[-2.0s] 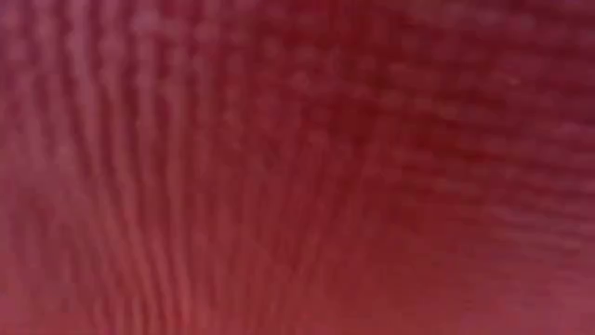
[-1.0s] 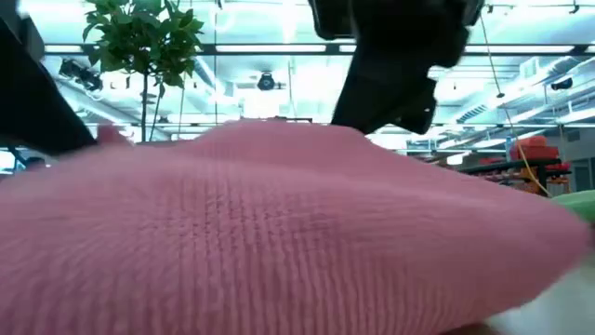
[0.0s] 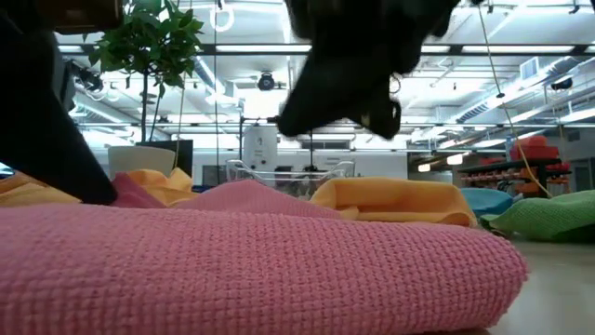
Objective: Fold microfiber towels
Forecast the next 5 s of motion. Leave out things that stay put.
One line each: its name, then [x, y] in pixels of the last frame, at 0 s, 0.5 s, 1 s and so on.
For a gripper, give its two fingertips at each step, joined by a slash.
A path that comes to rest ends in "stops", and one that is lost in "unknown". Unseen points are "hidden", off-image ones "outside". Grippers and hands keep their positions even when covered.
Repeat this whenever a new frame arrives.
pink microfiber towel: [237, 262] [237, 266] [237, 266] [233, 264] [229, 261] [211, 258] [205, 256] [205, 254] [205, 253] [205, 253] [209, 250]
robot's left gripper: [107, 198]/[107, 198] [124, 202]/[124, 202] [125, 205]/[130, 203] [189, 110]/[164, 74] [241, 170]/[241, 170] [188, 238]/[188, 238] [208, 232]/[207, 232] [225, 168]/[225, 169] [162, 106]/[164, 85] [245, 196]/[254, 179] [243, 243]/[245, 245]
robot's right gripper: [282, 128]/[286, 136] [281, 234]/[285, 236] [292, 228]/[296, 230] [289, 230]/[293, 232] [287, 229]/[292, 231] [288, 229]/[293, 231] [296, 156]/[300, 164] [344, 261]/[346, 262] [327, 81]/[329, 89] [359, 50]/[361, 58] [370, 64]/[372, 70]

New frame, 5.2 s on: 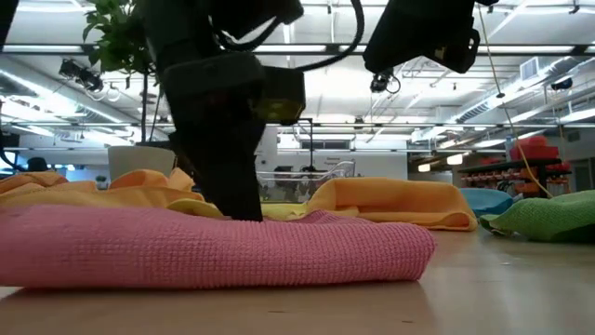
pink microfiber towel: [212, 248] [239, 226] [253, 175] [256, 153] [263, 135] [270, 145] [268, 167] [254, 175] [268, 165] [281, 156] [250, 183]
robot's left gripper: [234, 261]/[235, 262] [235, 236]/[235, 236] [258, 119]/[258, 118] [261, 121]/[262, 120] [262, 105]/[263, 104] [259, 127]/[260, 126] [299, 108]/[300, 107] [257, 158]/[259, 157] [286, 127]/[287, 127] [264, 140]/[266, 140] [238, 173]/[239, 173]
robot's right gripper: [370, 64]/[371, 70] [403, 66]/[404, 71] [418, 43]/[419, 48] [419, 45]/[420, 50] [419, 49]/[420, 53] [417, 51]/[418, 56] [417, 51]/[419, 55] [417, 51]/[418, 55] [417, 51]/[418, 55] [417, 50]/[418, 55] [414, 47]/[416, 52]

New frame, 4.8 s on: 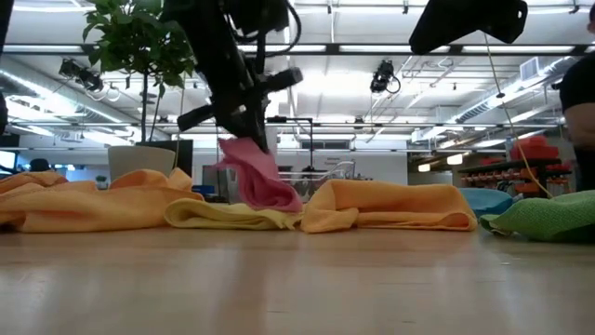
pink microfiber towel: [258, 179] [240, 190] [238, 193] [238, 193] [238, 193] [238, 193] [238, 193] [270, 194] [270, 199] stops
robot's left gripper: [261, 157]/[262, 157] [231, 181]/[243, 180] [210, 137]/[237, 132] [187, 112]/[212, 110] [190, 112]/[214, 109] [192, 113]/[209, 111] [190, 112]/[207, 109] [191, 112]/[209, 109] [198, 115]/[217, 109] [231, 166]/[256, 150] [235, 197]/[261, 190]
robot's right gripper: [415, 48]/[417, 53] [408, 50]/[410, 55] [360, 86]/[364, 89] [281, 181]/[284, 182] [281, 184]/[295, 193] [271, 189]/[298, 205] [278, 196]/[291, 203] [302, 170]/[303, 171] [302, 191]/[304, 191] [311, 146]/[328, 156] [354, 116]/[371, 123]

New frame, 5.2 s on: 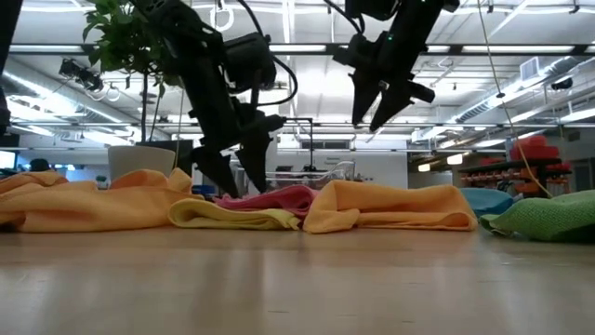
pink microfiber towel: [270, 199] [270, 199] [270, 199] [264, 199] [258, 200] stops
orange microfiber towel: [86, 205] [86, 205] [86, 205] [86, 205] [86, 205] [86, 205] [86, 205] [86, 205] [84, 194] [84, 173] [93, 138]
robot's left gripper: [236, 199]/[261, 192] [236, 211]/[254, 207] [246, 201]/[252, 200] [234, 173]/[235, 173] [222, 191]/[225, 191] [203, 173]/[223, 170] [206, 148]/[211, 144] [160, 155]/[159, 154] [121, 211]/[122, 224] [114, 103]/[114, 102] outside
robot's right gripper: [354, 123]/[371, 129] [353, 129]/[371, 135] [354, 130]/[371, 135] [355, 130]/[371, 135] [351, 128]/[368, 133] [351, 127]/[367, 133] [330, 137]/[331, 138] [337, 131]/[338, 132] [354, 140]/[355, 140] [354, 143]/[355, 143] [347, 85]/[347, 86]

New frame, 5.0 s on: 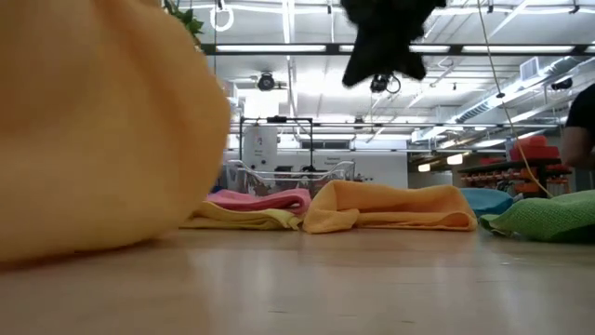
orange microfiber towel: [93, 138] [95, 139] [97, 140] [100, 141] [99, 138] [125, 139] [144, 143] stops
robot's left gripper: outside outside outside outside outside [100, 22]/outside [84, 170]/[0, 174] [18, 170]/[16, 170] [1, 129]/outside [85, 153]/[22, 160] [41, 188]/outside
robot's right gripper: [347, 85]/[347, 86] outside outside outside/[205, 32] [124, 38]/[149, 59] outside [225, 9]/[225, 9] [226, 15]/[226, 15] [226, 14]/[227, 15] [226, 14]/[226, 14] [227, 6]/[227, 6]

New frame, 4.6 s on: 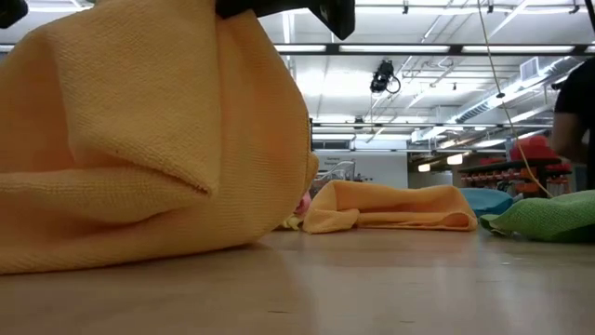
orange microfiber towel: [144, 146] [144, 143] [133, 138] [177, 99] [180, 114] [148, 165] [146, 190] [143, 205] stops
robot's left gripper: [80, 163]/[11, 173] [45, 188]/outside outside [128, 36]/[127, 36] outside outside outside outside outside outside outside
robot's right gripper: [226, 13]/[226, 14] [227, 3]/[227, 3] [228, 0]/[228, 1] [229, 23]/[229, 24] outside [236, 96]/[239, 98] outside/[268, 56] outside/[217, 49] [171, 77]/[198, 107] [157, 102]/[180, 128] [145, 147]/[175, 168]

